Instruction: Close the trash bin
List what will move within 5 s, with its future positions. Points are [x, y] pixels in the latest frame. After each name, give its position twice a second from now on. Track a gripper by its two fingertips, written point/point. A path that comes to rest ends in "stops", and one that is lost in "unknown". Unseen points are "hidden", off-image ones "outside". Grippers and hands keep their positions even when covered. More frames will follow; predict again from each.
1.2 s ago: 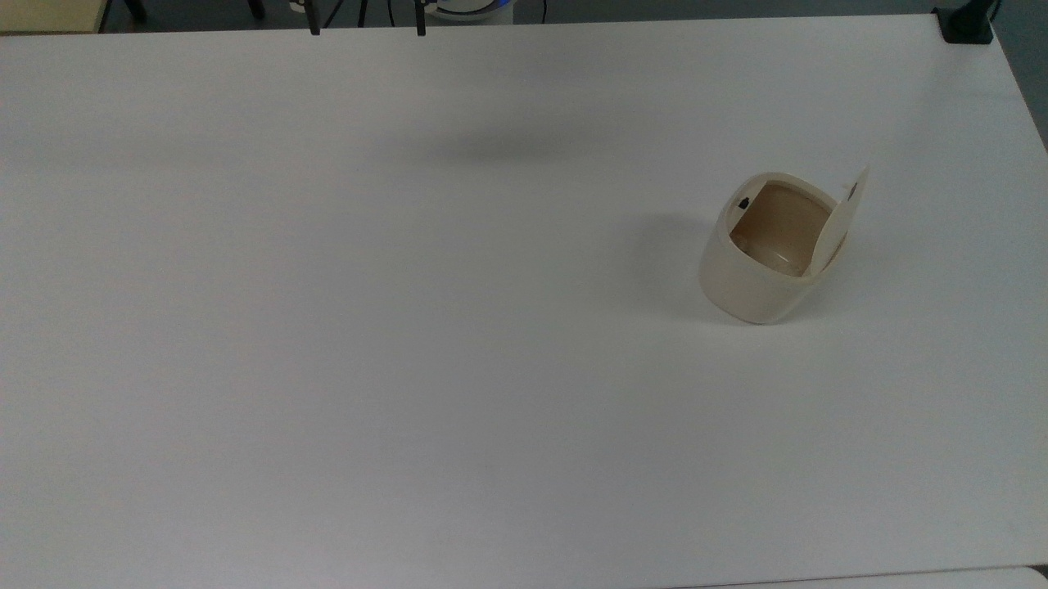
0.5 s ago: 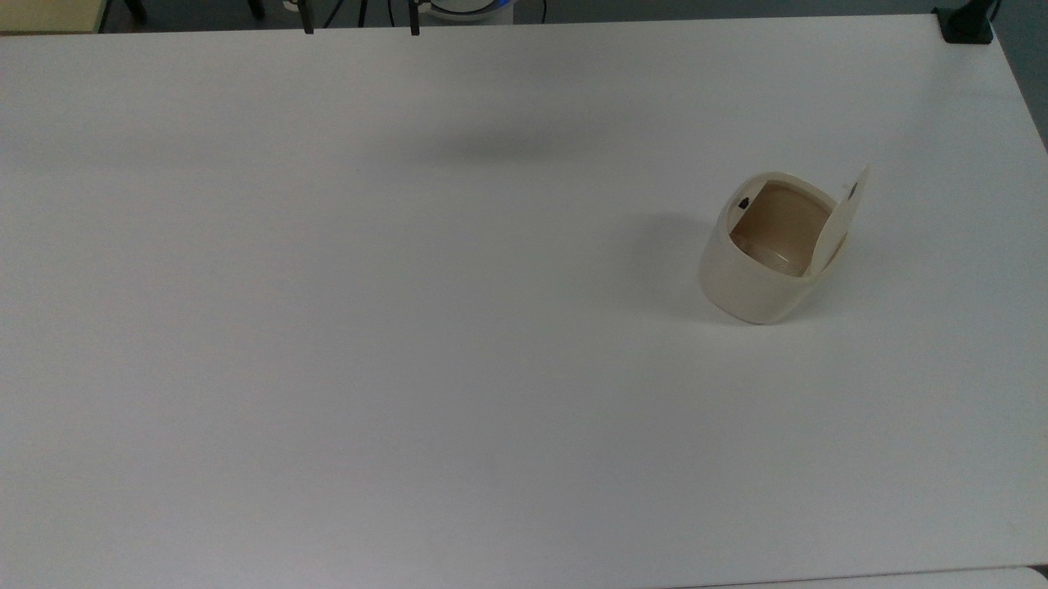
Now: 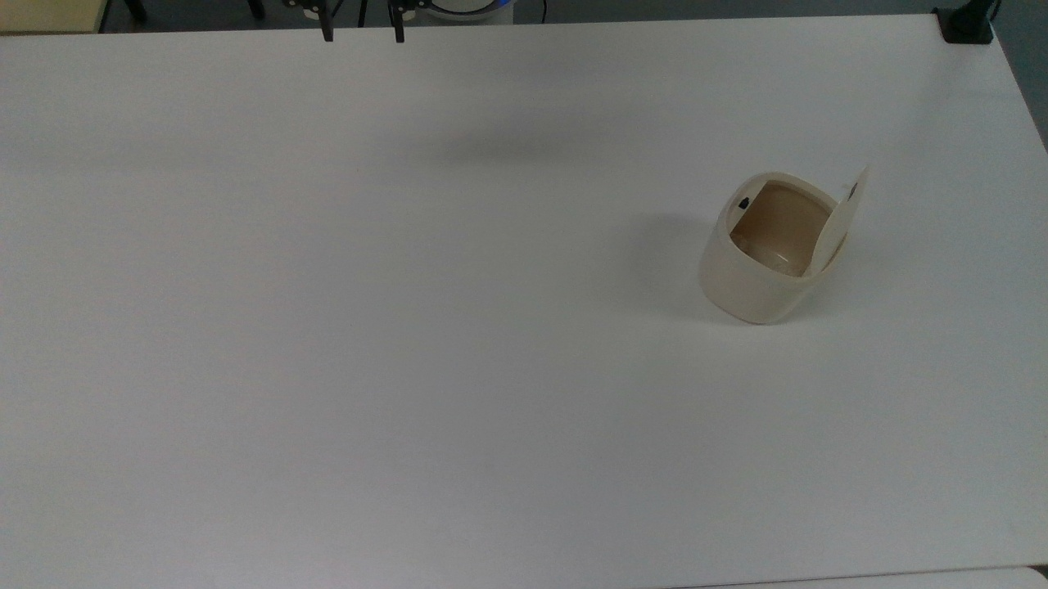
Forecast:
beige trash bin lid: [838, 223] [838, 223] [838, 223] [838, 223] [838, 223] [838, 223] [825, 221] [804, 220] [789, 224] stops
gripper: [335, 31]/[399, 32] [368, 37]/[379, 37] [521, 93]/[521, 93] [746, 160]/[747, 159] [869, 188]/[869, 188] [892, 195]/[892, 195] [845, 184]/[845, 184] [802, 182]/[802, 181] [772, 205]/[772, 205] [766, 211]/[767, 211] [687, 183]/[687, 183]

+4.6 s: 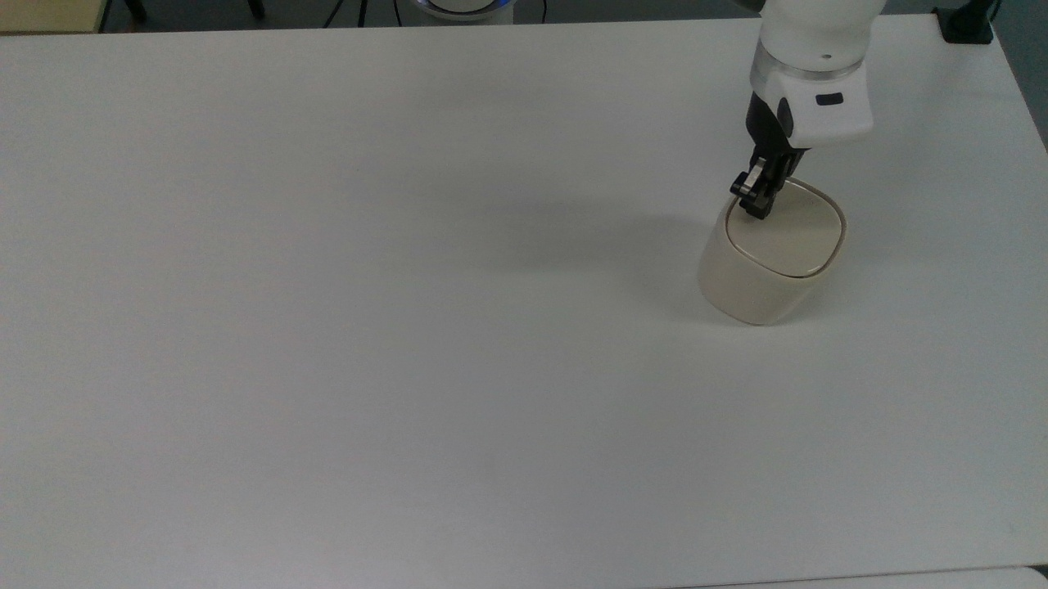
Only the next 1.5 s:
gripper: [760, 214]/[760, 214] [622, 151]/[622, 151] [466, 67]/[466, 67] [402, 45]/[439, 45]

